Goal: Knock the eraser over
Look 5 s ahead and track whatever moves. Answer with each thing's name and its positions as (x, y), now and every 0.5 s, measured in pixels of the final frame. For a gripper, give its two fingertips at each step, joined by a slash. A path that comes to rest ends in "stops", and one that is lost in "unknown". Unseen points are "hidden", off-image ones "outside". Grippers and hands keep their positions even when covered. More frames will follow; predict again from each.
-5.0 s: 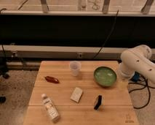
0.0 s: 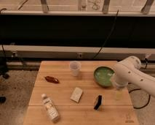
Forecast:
white robot gripper: (116, 91)/(117, 90) (115, 92)/(117, 91) (114, 92)/(116, 92) (113, 93)/(115, 93) (112, 94)/(114, 94) (111, 95)/(113, 95) (110, 96)/(112, 96) (110, 97)/(111, 97) (108, 98)/(110, 98) (108, 98)/(109, 98) (105, 100)/(107, 100)

